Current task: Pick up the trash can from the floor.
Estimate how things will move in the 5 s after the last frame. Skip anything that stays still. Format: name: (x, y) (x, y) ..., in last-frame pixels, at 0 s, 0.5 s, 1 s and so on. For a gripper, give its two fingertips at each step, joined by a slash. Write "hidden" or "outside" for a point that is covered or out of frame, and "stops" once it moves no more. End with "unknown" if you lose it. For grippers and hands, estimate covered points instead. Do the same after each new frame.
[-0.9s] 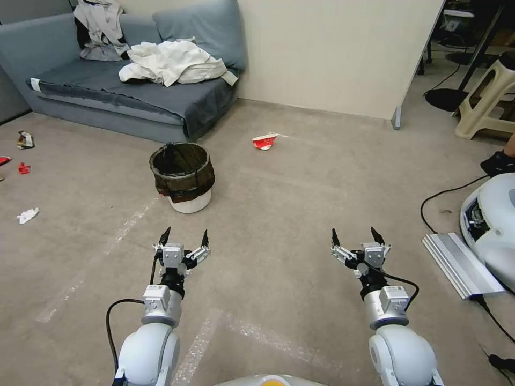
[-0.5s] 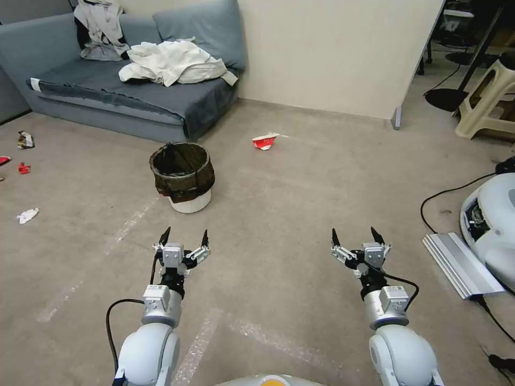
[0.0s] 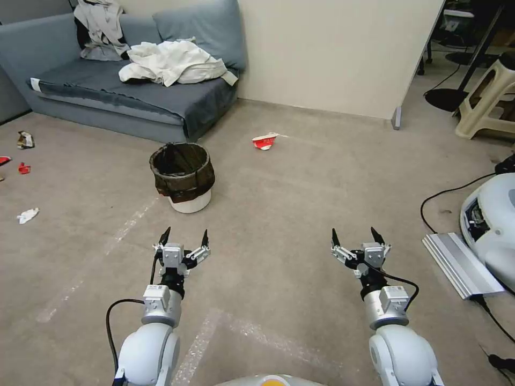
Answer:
white trash can with black liner: (183, 177) (183, 177) (183, 177) (183, 177) (183, 177) (198, 174) (220, 170) (231, 170) (242, 170) (242, 178) (239, 196)
robot's left gripper: (171, 228)/(207, 230) (142, 217)/(185, 216) (108, 206)/(161, 203) (111, 207)/(163, 205) stops
robot's right gripper: (372, 225)/(334, 226) (411, 215)/(362, 211) (418, 219)/(367, 214) (416, 222)/(365, 217) (417, 222)/(366, 216) (417, 222)/(366, 216) (417, 221)/(366, 216) (416, 222)/(365, 217) stops

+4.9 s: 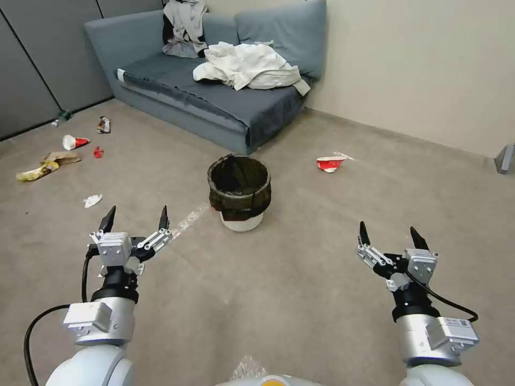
white trash can with black liner: (240, 192) (237, 212) (235, 236) (234, 244) (233, 244) (233, 244) (233, 244) (233, 244) (233, 244) (234, 239) (234, 234)
robot's left gripper: (115, 207)/(166, 206) (115, 207)/(166, 206) (115, 206)/(166, 205) (140, 206)/(182, 206) (167, 215)/(201, 214) (180, 220)/(212, 220) (182, 226)/(213, 226) (186, 229)/(213, 229) (194, 232)/(204, 232) (198, 227)/(200, 227) (198, 213)/(200, 213)

